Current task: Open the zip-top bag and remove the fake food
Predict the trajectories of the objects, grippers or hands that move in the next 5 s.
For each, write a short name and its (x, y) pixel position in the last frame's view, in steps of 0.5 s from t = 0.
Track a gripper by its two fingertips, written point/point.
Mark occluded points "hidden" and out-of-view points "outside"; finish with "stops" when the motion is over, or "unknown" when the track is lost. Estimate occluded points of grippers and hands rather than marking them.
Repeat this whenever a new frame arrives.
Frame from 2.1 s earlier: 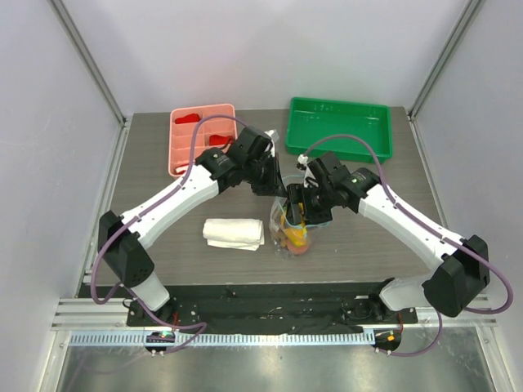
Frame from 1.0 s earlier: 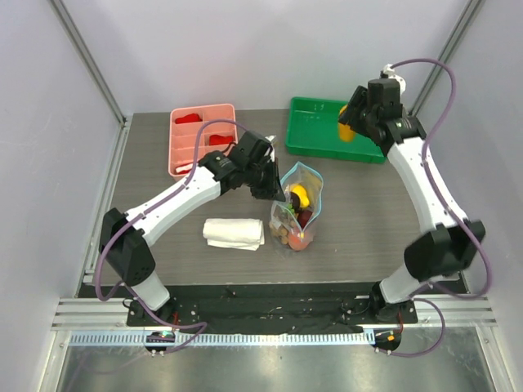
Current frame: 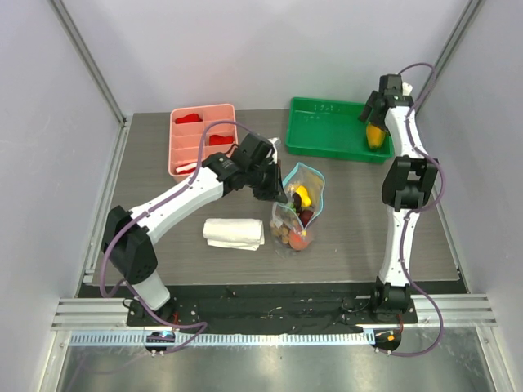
dark purple fake mangosteen: (295, 202) (294, 201) (293, 201) hidden hidden hidden hidden hidden hidden (372, 140) (372, 145)
robot's left gripper: (286, 200)/(286, 200) (285, 198)/(285, 198) (285, 195)/(285, 195) (281, 193)/(281, 193) (274, 194)/(274, 194) (273, 193)/(273, 193) (274, 193)/(274, 193) (274, 194)/(274, 194) (276, 192)/(276, 192) stops
robot's right gripper: (366, 123)/(389, 134) (330, 135)/(347, 141) (295, 187)/(301, 188) (291, 204)/(302, 204) (277, 200)/(299, 200) (276, 201)/(295, 201) (291, 190)/(309, 189) (319, 118)/(338, 123) (357, 143)/(372, 150) (366, 141)/(381, 148) (368, 131)/(392, 141)

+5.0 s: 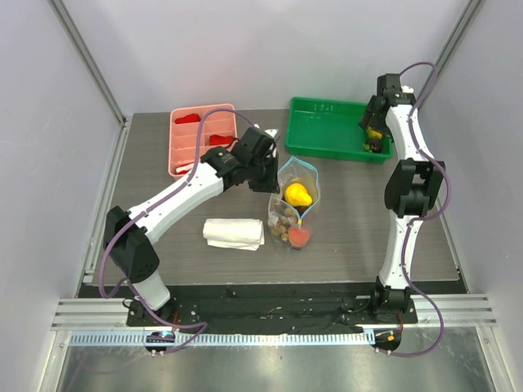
clear zip-top bag: (293, 203) (294, 203) (295, 205) (294, 207) (291, 209) (288, 213) (288, 217) (293, 218) (304, 214) (310, 213) (307, 208)
tan fake longan bunch: (282, 225) (283, 224) (284, 224) (282, 225) (279, 228) (276, 231) (275, 230) (281, 221) (297, 204) (300, 194) (296, 174)
yellow fake pear: (297, 194) (298, 194) (300, 195) (297, 197) (292, 198) (288, 200) (289, 201) (294, 202) (307, 204) (313, 203) (304, 196)
orange-red fake peach: (298, 236) (299, 235) (300, 235) (299, 236) (295, 238) (291, 240) (291, 240) (294, 241) (305, 241) (320, 242) (317, 239)
dark purple fake grapes: hidden hidden hidden hidden hidden hidden hidden hidden (301, 228) (311, 230) (311, 227)
robot's left gripper: (279, 191)/(279, 191) (280, 190)/(280, 190) (282, 192)/(282, 192) (282, 191)/(282, 191) (280, 184)/(280, 184) (276, 186)/(276, 186) (287, 190)/(287, 190) (282, 196)/(282, 196) (280, 198)/(280, 198) (288, 199)/(288, 199) (281, 194)/(281, 194)
robot's right gripper: (367, 131)/(392, 141) (326, 149)/(343, 152) (293, 175)/(303, 176) (280, 202)/(290, 202) (273, 210)/(291, 211) (264, 216)/(279, 225) (266, 219)/(271, 224) (284, 213)/(284, 213) (295, 197)/(295, 197) (295, 189)/(295, 190) (301, 179)/(301, 180)

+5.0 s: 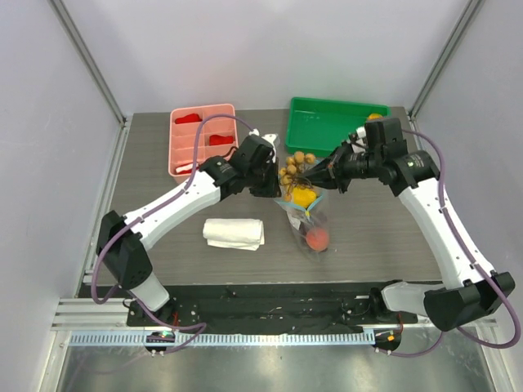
tan fake longan bunch: (296, 173) (323, 105) (348, 123) (352, 127) (354, 130) hidden (356, 131) (356, 131) (356, 131) hidden (356, 131)
robot's left gripper: (281, 194)/(281, 194) (281, 194)/(281, 194) (282, 193)/(282, 193) (282, 192)/(282, 192) (291, 184)/(291, 184) (300, 186)/(300, 186) (302, 188)/(302, 188) (298, 194)/(298, 194) (292, 203)/(292, 203) stops
robot's right gripper: (301, 179)/(301, 180) (321, 114)/(321, 114) (343, 133)/(343, 133) (350, 128)/(367, 137) (340, 125)/(363, 133) (317, 177)/(324, 178) (307, 206)/(315, 208) (301, 217)/(318, 219) (305, 219)/(320, 219) (307, 190)/(323, 191) (321, 119)/(337, 123)

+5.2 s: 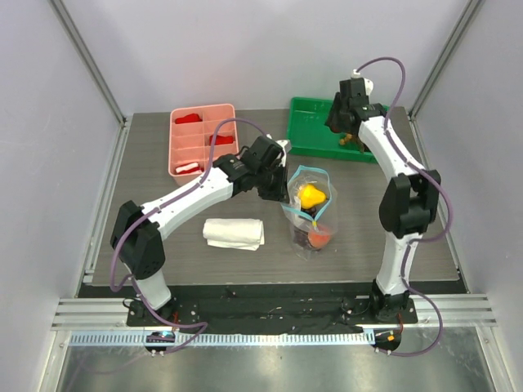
dark red fake apple: hidden (329, 141) (323, 129) (320, 121) (314, 115) stops
yellow fake pear: (311, 196) (311, 196) (311, 196) (311, 196) (311, 197) (309, 200) (304, 199) (301, 197) (305, 195) (301, 186) (299, 134)
orange-red fake peach: (320, 237) (320, 237) (319, 237) (319, 237) (320, 236) (319, 236) (318, 231) (318, 226) (317, 231) (318, 238) (316, 239)
dark purple fake grapes: (306, 229) (306, 229) (305, 229) (306, 229) (305, 231) (303, 232) (301, 231) (299, 228) (300, 228) (307, 221) (309, 215)
robot's right gripper: (330, 124)/(345, 129) (322, 135)/(340, 140) (329, 133)/(354, 140) (296, 176)/(314, 176) (303, 204)/(324, 198) (301, 204)/(318, 190) (297, 202)/(313, 187) (299, 197)/(310, 187) (305, 201)/(319, 188) (299, 195)/(314, 185) (293, 149)/(311, 146)

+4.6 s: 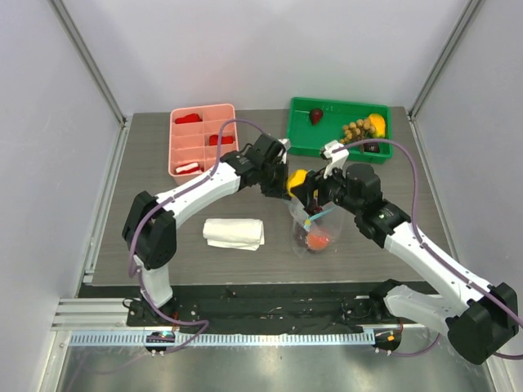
clear zip-top bag: (316, 219) (310, 207) (308, 207) (306, 206) (311, 206) (316, 207) (316, 210) (319, 218) stops
yellow fake pear: (300, 183) (299, 123) (319, 116) (324, 137) stops
orange-red fake peach: (318, 239) (315, 238) (315, 238) (313, 238) (315, 238) (318, 239) (321, 239) (324, 240) (326, 240) (324, 233) (325, 214)
dark purple fake grapes: (310, 219) (309, 214) (307, 214) (306, 214) (308, 216) (311, 218) (310, 221) (309, 230) stops
robot's left gripper: (290, 198)/(290, 198) (288, 193)/(288, 193) (287, 194)/(287, 194) (285, 193)/(285, 193) (291, 189)/(291, 189) (303, 192)/(303, 192) (309, 194)/(309, 194) (309, 198)/(310, 198) (309, 202)/(309, 202) (307, 206)/(307, 206) (306, 206)/(306, 206)
robot's right gripper: (295, 188)/(310, 179) (294, 126)/(312, 124) (315, 112)/(332, 113) (313, 133)/(331, 133) (312, 128)/(340, 129) (297, 154)/(327, 161) (309, 193)/(315, 196) (315, 228)/(325, 231) (315, 238)/(333, 242) (314, 233)/(334, 235) (316, 219)/(333, 220)

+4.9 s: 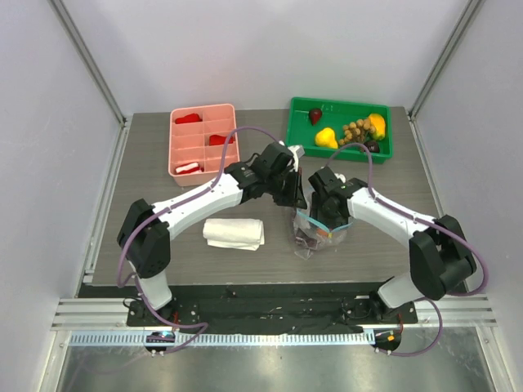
clear zip-top bag: (319, 225) (317, 214) (316, 213) (316, 213) (315, 212) (315, 214) (310, 215) (305, 219) (306, 221) (316, 211) (317, 212)
yellow fake pear: (326, 138) (327, 137) (328, 137) (321, 131) stops
orange-red fake peach: (324, 229) (327, 163) (339, 139) (338, 142) (337, 144) hidden (337, 144) stops
dark purple fake grapes: (307, 234) (307, 228) (306, 226) (306, 225) (306, 225) (305, 227) (303, 231) (302, 232) (304, 233) (311, 199) (313, 197)
robot's left gripper: (306, 207)/(306, 207) (301, 200)/(301, 200) (298, 203)/(298, 203) (296, 203)/(296, 203) (298, 199)/(298, 199) (299, 196)/(299, 196) (299, 191)/(299, 191) (293, 196)/(294, 196) (285, 208)/(285, 208) (287, 201)/(287, 201) (291, 193)/(291, 193)
robot's right gripper: (317, 227)/(334, 229) (317, 164)/(334, 168) (339, 130)/(353, 136) (330, 137)/(349, 144) (322, 133)/(344, 138) (301, 190)/(313, 192) (300, 210)/(311, 212) (290, 225)/(307, 226) (296, 227)/(302, 227) (312, 206)/(316, 206) (321, 207)/(326, 207)

